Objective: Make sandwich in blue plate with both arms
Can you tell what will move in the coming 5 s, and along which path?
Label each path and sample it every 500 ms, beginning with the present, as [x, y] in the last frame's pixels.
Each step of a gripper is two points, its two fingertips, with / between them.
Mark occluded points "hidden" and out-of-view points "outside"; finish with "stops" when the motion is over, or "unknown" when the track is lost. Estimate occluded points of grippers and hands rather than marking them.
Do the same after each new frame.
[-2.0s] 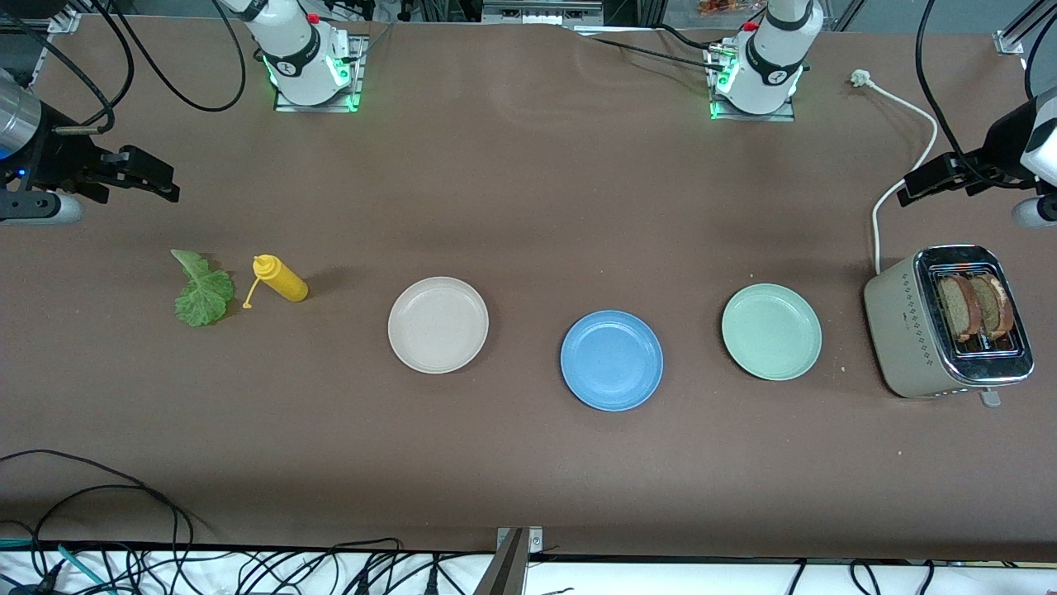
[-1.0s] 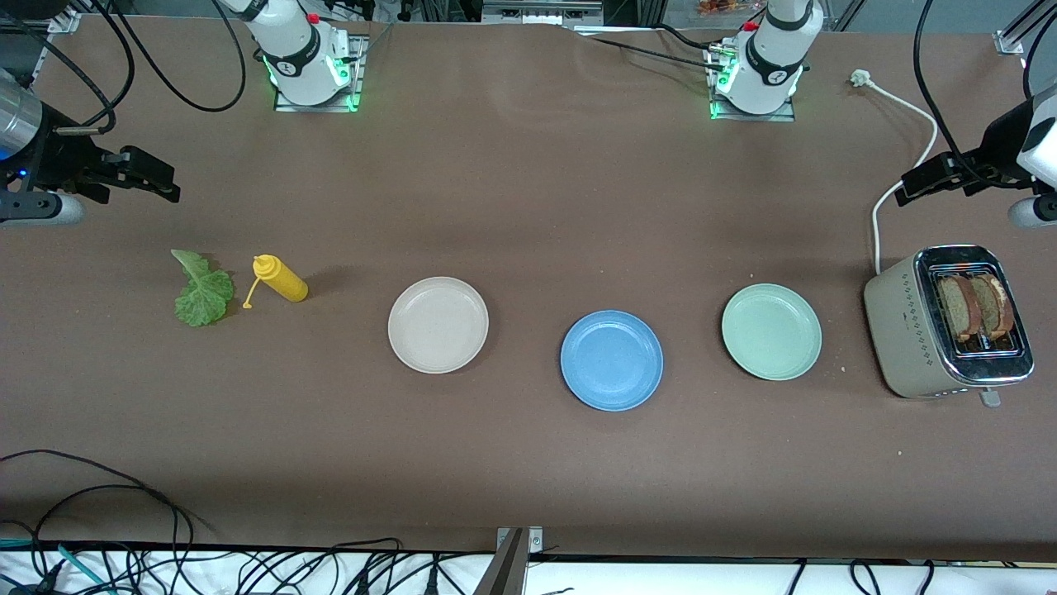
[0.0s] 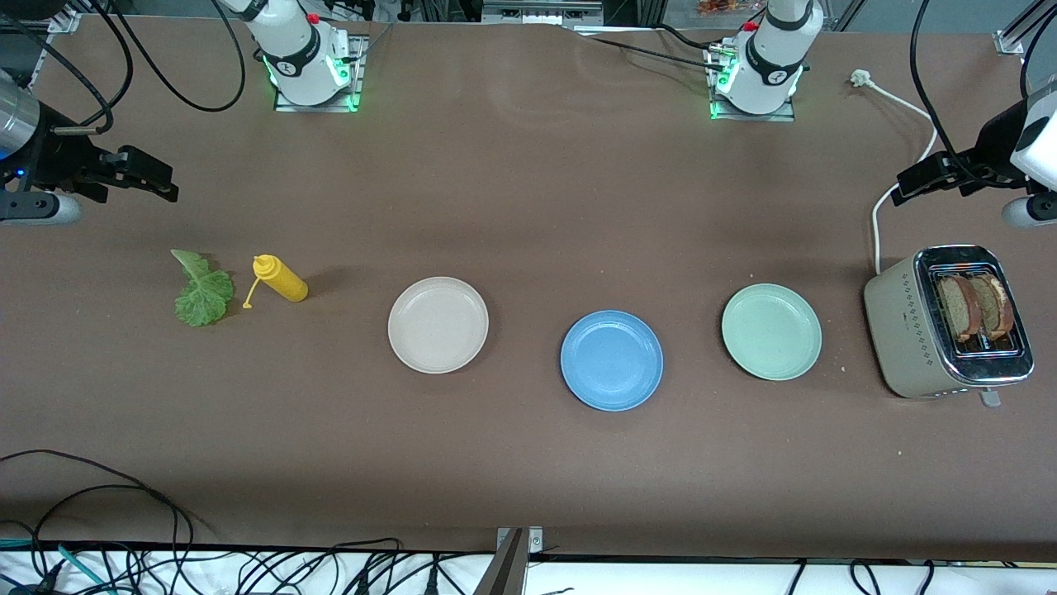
robot's left gripper: [896, 198]/[958, 189] [901, 199]/[962, 189] [908, 221]/[970, 210] [913, 258]/[979, 246] [937, 278]/[1001, 266] [934, 294]/[996, 285] [944, 310]/[1000, 306] [943, 311]/[998, 306] [942, 311]/[996, 305] [929, 304]/[979, 298] [924, 302]/[965, 296]

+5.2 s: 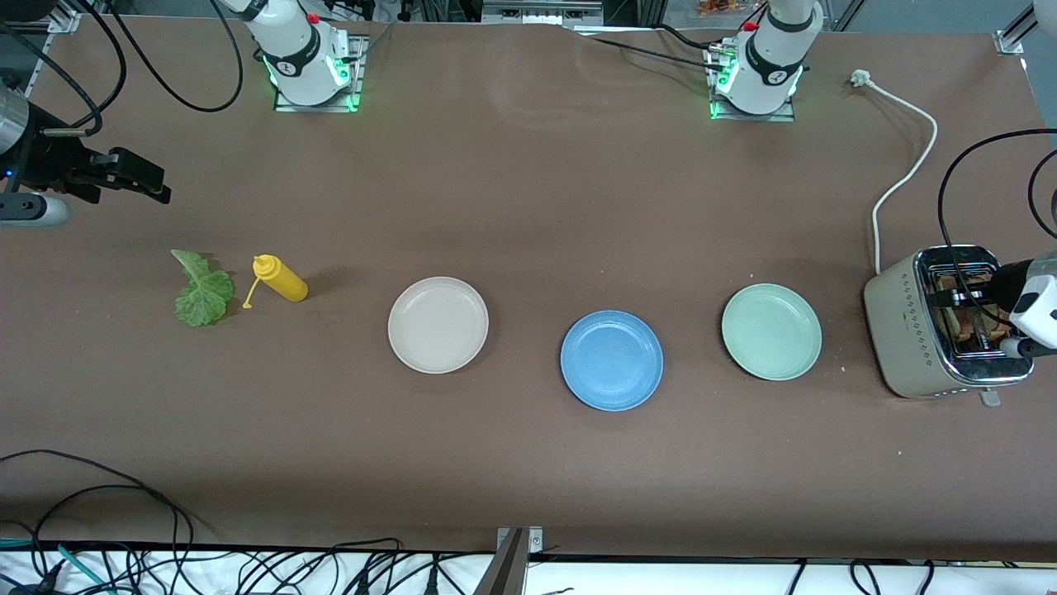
slice of brown bread: [946, 309] [944, 308] [961, 299] [979, 283] [1004, 243] [963, 240] [895, 251] [792, 258] [678, 274] [618, 299] [599, 321]
robot's left gripper: [932, 300]/[956, 297] [943, 297]/[950, 296] [961, 288]/[966, 287] [993, 256]/[998, 255] [1024, 210]/[1030, 210] [1011, 211]/[1017, 211] [912, 224]/[917, 224] [799, 233]/[803, 233] [681, 253]/[684, 253] [616, 281]/[620, 280] [605, 301]/[608, 301]

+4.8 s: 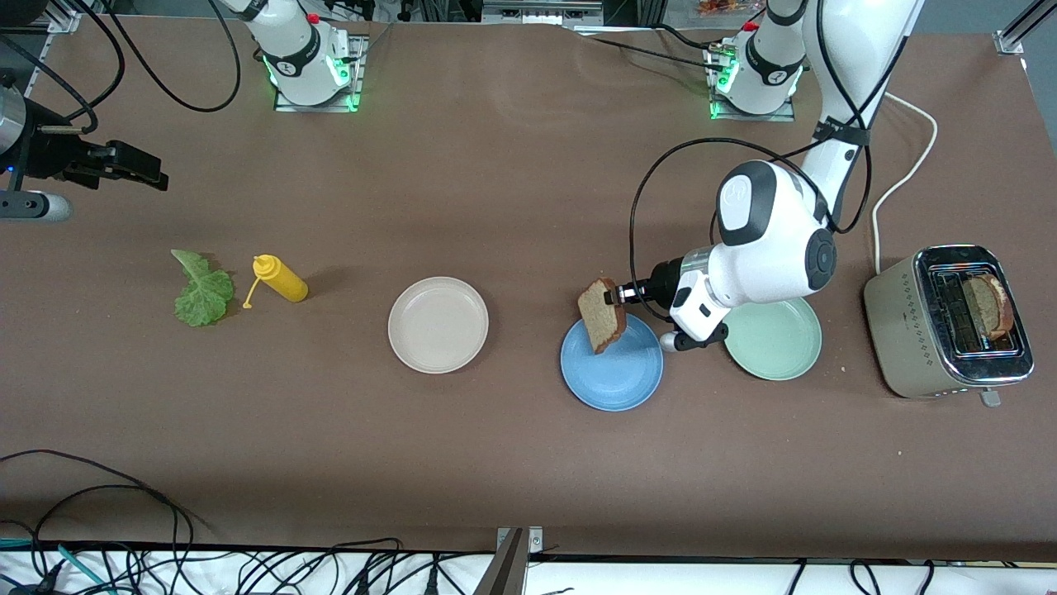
slice of brown bread: [601, 314] [596, 336] [594, 340] [592, 344] [605, 354] [613, 360] [605, 359] [592, 356] [598, 361] [603, 355] [603, 346]
robot's left gripper: [606, 296]/[609, 296] [599, 316]/[603, 316] [596, 322]/[599, 322] [597, 330]/[600, 330] [608, 337]/[611, 337] [621, 344]/[624, 344] [594, 333]/[598, 333] [596, 335]/[599, 335] [610, 343]/[613, 343] [610, 336]/[613, 336] [608, 329]/[612, 329]
robot's right gripper: [100, 183]/[163, 185] [115, 186]/[176, 187] [133, 198]/[194, 198] [134, 198]/[194, 198] [134, 201]/[195, 200] [137, 203]/[197, 202] [143, 204]/[202, 203] [144, 205]/[203, 204] stops

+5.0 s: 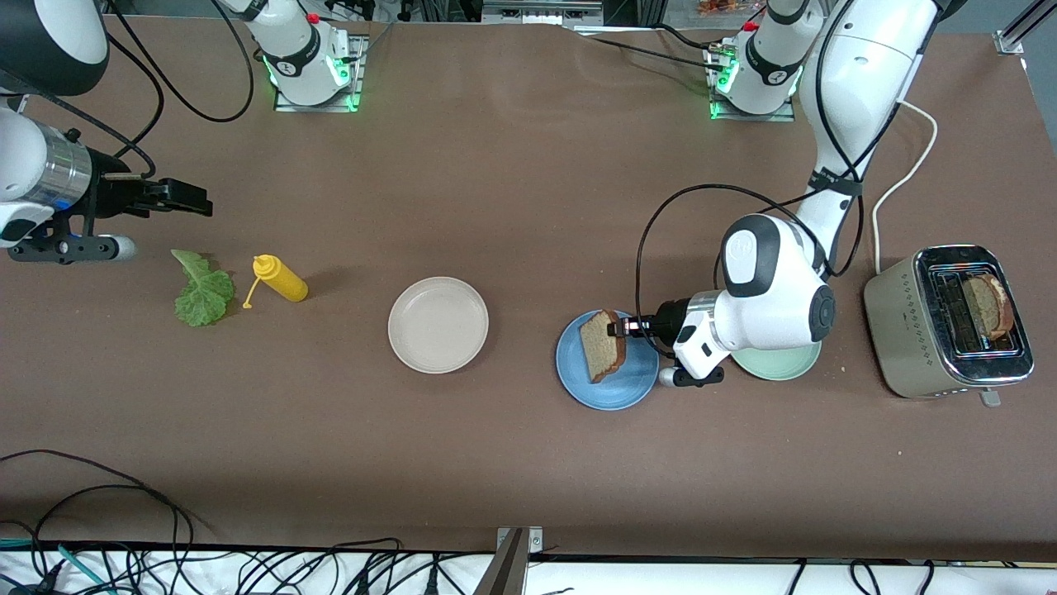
slice of brown bread: [603, 345] [600, 344] [618, 356] [624, 357] [629, 357] [625, 358] [609, 359] stops
robot's left gripper: [608, 329]/[612, 329] [606, 327]/[609, 327] [629, 341]/[635, 341] [623, 340]/[642, 340] [631, 343]/[662, 343] [624, 338]/[656, 336] [611, 339]/[643, 335] [650, 351]/[682, 350] [699, 312]/[740, 315] [786, 248]/[840, 254] [852, 206]/[916, 210]

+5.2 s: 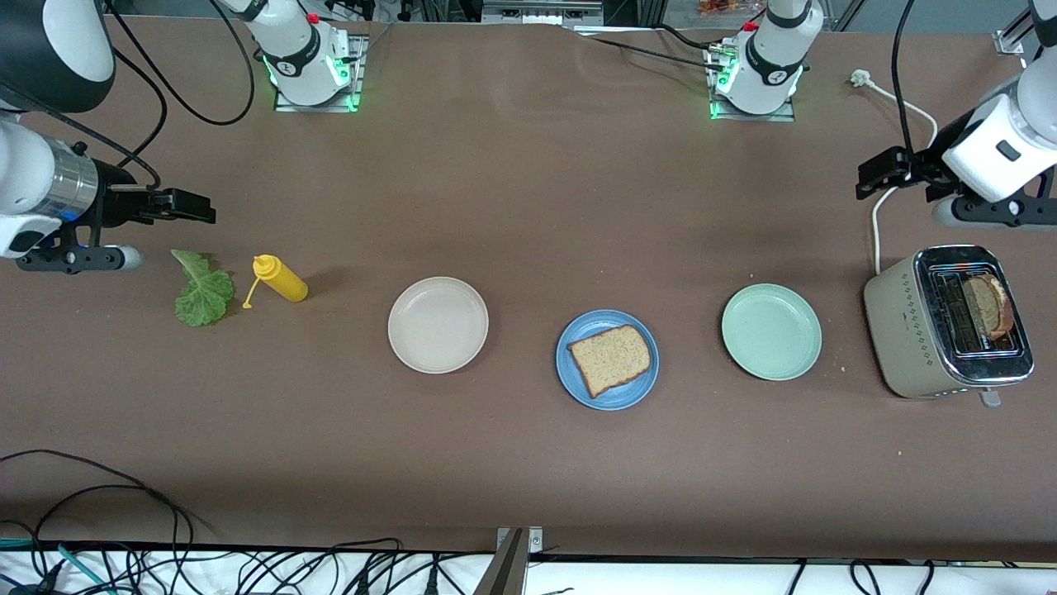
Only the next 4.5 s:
robot's left gripper: [861, 192]/[925, 195] [888, 183]/[953, 182] [903, 178]/[971, 176] [908, 178]/[976, 175] [942, 177]/[1013, 171] [936, 180]/[1006, 174] stops
robot's right gripper: [154, 218]/[211, 217] [154, 218]/[211, 218] [154, 220]/[211, 219] [154, 220]/[211, 220] [154, 221]/[211, 220] [154, 221]/[211, 220] [154, 221]/[211, 220] [155, 221]/[211, 220] [191, 235]/[247, 232] [155, 252]/[209, 251]

